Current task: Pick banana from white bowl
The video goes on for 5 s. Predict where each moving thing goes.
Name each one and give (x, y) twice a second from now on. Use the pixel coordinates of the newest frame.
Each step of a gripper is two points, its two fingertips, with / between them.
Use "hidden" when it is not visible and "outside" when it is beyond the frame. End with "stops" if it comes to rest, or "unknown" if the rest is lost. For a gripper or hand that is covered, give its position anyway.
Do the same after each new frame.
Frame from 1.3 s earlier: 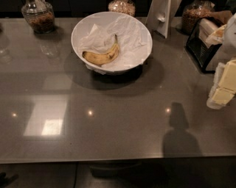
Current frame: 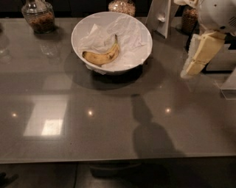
robot gripper: (184, 76)/(176, 2) (179, 67)/(173, 1) (173, 59)/(170, 0) (165, 55)/(160, 0) (144, 46)/(136, 1) (129, 40)/(116, 13) (121, 40)/(109, 22) (118, 45)/(108, 30) (116, 51)/(105, 36) (113, 56)/(102, 40) (112, 58)/(102, 43)

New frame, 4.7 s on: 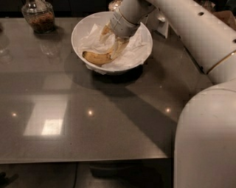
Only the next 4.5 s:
yellow banana: (104, 56) (104, 56) (104, 56) (104, 56) (104, 56) (104, 56) (104, 57) (104, 55) (105, 54) (112, 50)
robot gripper: (112, 58)/(101, 42) (112, 59)/(102, 44) (112, 60)/(102, 46) (113, 61)/(103, 48) (113, 61)/(104, 50) (112, 61)/(105, 51) (112, 61)/(105, 51) (114, 60)/(106, 49) (117, 56)/(110, 46) (126, 51)/(119, 40)

